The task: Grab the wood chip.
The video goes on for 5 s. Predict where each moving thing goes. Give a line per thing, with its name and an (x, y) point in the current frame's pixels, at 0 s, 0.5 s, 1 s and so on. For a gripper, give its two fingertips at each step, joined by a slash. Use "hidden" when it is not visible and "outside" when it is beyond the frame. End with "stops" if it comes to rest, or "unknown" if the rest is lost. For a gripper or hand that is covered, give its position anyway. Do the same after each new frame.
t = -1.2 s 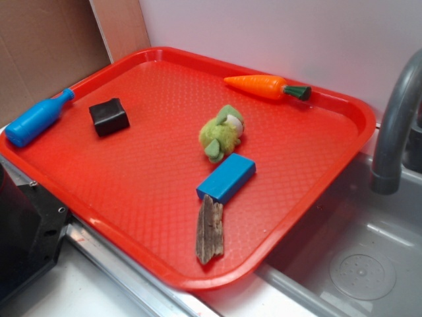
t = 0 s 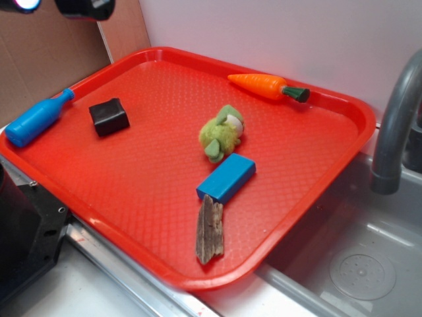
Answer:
wood chip: (210, 230) (210, 230) (207, 229) (201, 226) (194, 224) (187, 234) (183, 240) (183, 240) (183, 240) (184, 243) (186, 245)
blue rectangular block: (227, 178) (227, 178) (227, 178) (228, 178) (228, 178) (233, 175) stops
black robot gripper: (22, 9)/(80, 15) (99, 108)/(160, 118) (152, 175)/(212, 188) (167, 194)/(225, 209) (182, 212)/(238, 229) (149, 165)/(183, 177) (98, 101)/(118, 110) (137, 151)/(171, 171) (164, 195)/(208, 225) (170, 211)/(207, 238) (176, 227)/(206, 251)

